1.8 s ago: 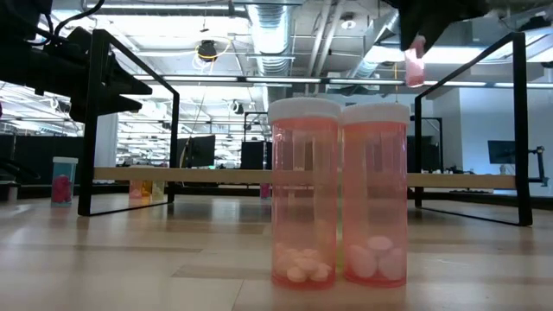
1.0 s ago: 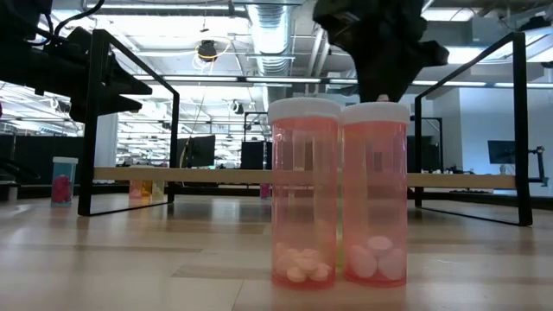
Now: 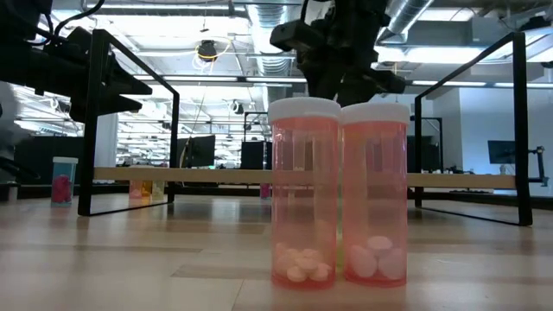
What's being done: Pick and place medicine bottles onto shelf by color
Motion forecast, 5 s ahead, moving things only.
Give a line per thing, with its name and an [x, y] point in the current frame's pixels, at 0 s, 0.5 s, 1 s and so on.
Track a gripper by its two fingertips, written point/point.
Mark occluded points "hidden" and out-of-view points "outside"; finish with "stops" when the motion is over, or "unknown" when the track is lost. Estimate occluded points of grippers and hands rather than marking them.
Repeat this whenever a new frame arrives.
robot's right gripper: [308, 131]/[327, 137] [301, 133]/[321, 139] [299, 132]/[319, 139] [303, 133]/[325, 140] [306, 126]/[335, 135] [343, 89]/[371, 98] [417, 56]/[467, 64] [381, 37]/[452, 58] [349, 48]/[442, 70] [283, 49]/[372, 86] [272, 72]/[356, 105]

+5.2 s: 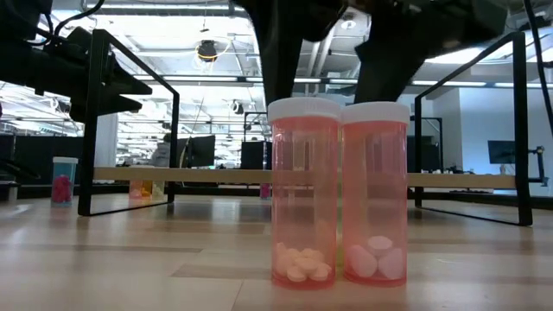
yellow medicine bottle: hidden hidden hidden hidden [345, 187] [337, 98] [347, 78] [373, 92] [397, 117] [393, 124] hidden
robot's right gripper: [273, 120]/[360, 144] [288, 137]/[379, 158] [294, 136]/[387, 158] [305, 157]/[374, 172] [307, 158]/[360, 170] [315, 78]/[350, 86] [316, 29]/[340, 38] [363, 87]/[381, 89] [391, 120]/[408, 123] [372, 119]/[390, 123] [365, 120]/[376, 124]

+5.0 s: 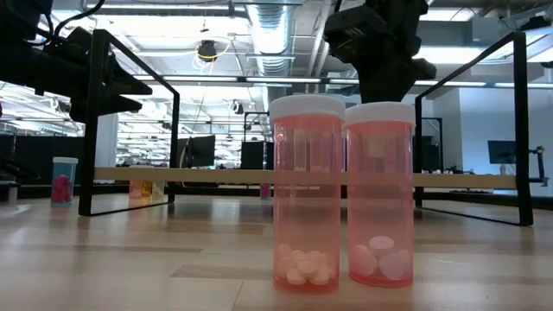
robot's right gripper: [365, 120]/[376, 124] [375, 143]/[382, 145] [360, 146]/[370, 147] [349, 144]/[361, 147] [344, 139]/[363, 144] [338, 95]/[359, 102] [380, 59]/[405, 65] [432, 26]/[467, 36] outside outside outside

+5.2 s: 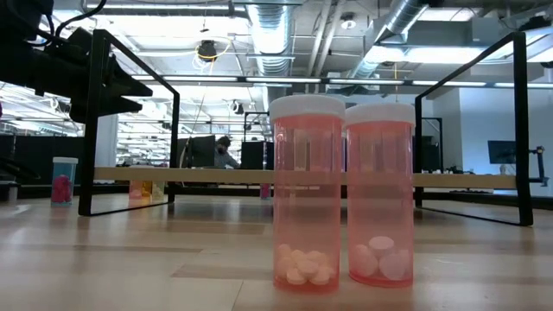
pink bottle with large pills: [380, 194] [380, 194] [381, 194] [384, 193] [387, 191] [393, 192] [401, 194] [401, 194] [401, 194] [401, 194] [403, 188]
robot's right gripper: outside outside/[403, 83] [431, 49]/[355, 101] [388, 94]/[338, 124] [405, 53]/[347, 101] [426, 73]/[362, 109] [421, 73]/[360, 110] [428, 69]/[367, 112] [439, 95]/[372, 132] [417, 121]/[361, 148] [412, 117]/[364, 144]

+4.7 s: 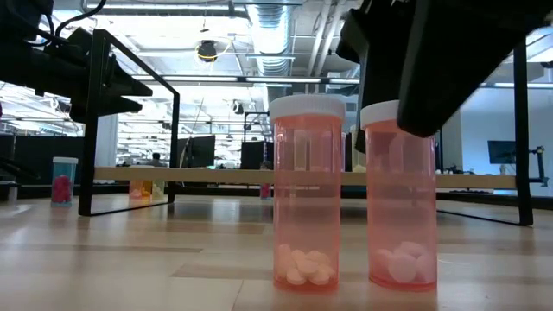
pink bottle with large pills: [401, 194] [404, 184] [406, 173] [390, 60] [373, 79] [353, 88] [368, 94] [387, 107] [405, 128] [400, 137] [400, 147]
robot's right gripper: [411, 120]/[361, 149] [425, 118]/[377, 145] [414, 117]/[378, 140] outside/[372, 27] [357, 63]/[368, 74] [327, 74]/[347, 81] [344, 87]/[365, 89] [383, 91]/[404, 89] [396, 117]/[418, 115] [389, 125]/[410, 123] [394, 136]/[415, 134]

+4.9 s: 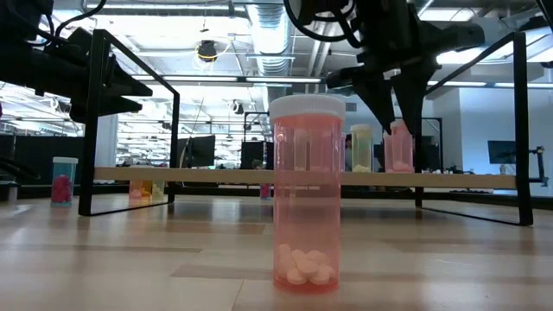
robot's right gripper: [393, 135]/[414, 134] [386, 138]/[406, 138] [384, 139]/[405, 138] [378, 135]/[411, 134] [357, 104]/[394, 100] [347, 62]/[391, 63] outside/[412, 19] outside/[421, 19] outside/[449, 50] outside/[390, 55] outside/[337, 63]

